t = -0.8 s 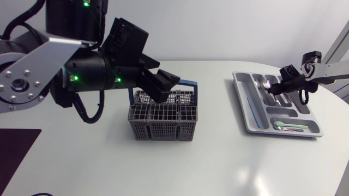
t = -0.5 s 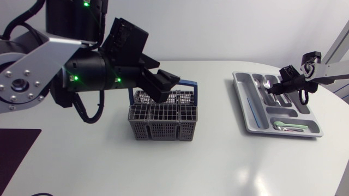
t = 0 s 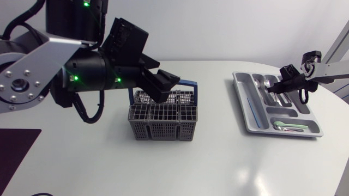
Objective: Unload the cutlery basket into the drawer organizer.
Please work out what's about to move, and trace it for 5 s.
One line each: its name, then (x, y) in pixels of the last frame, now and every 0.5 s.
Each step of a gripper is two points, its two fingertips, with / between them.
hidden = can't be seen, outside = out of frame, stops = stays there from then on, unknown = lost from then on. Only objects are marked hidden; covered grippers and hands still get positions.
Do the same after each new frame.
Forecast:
robot's left gripper: (160, 69)/(183, 88) (159, 67)/(182, 86) (159, 68)/(182, 87) (158, 66)/(182, 86) (156, 66)/(180, 86) (138, 66)/(162, 82) (109, 81)/(132, 95) (105, 107)/(126, 122) (113, 115)/(132, 128) (116, 116)/(134, 129) (119, 115)/(137, 129)
robot's right gripper: (271, 92)/(272, 92) (272, 96)/(273, 96) (270, 97)/(275, 95) (269, 93)/(280, 91) (271, 82)/(283, 78) (258, 77)/(270, 72) (228, 88)/(239, 80) (205, 119)/(214, 108) (195, 127)/(203, 115) (193, 128)/(201, 117) (193, 125)/(202, 114)

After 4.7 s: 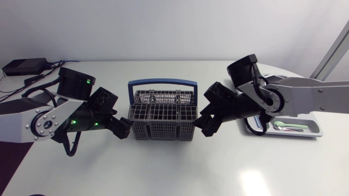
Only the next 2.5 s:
robot's left gripper: (117, 116)/(135, 129) (120, 115)/(138, 129) (115, 107)/(134, 121) (82, 92)/(106, 105) (53, 91)/(82, 103) (39, 97)/(71, 108)
robot's right gripper: (192, 125)/(201, 114) (194, 124)/(202, 113) (197, 120)/(207, 108) (221, 109)/(238, 94) (254, 100)/(280, 85) (274, 101)/(306, 90)

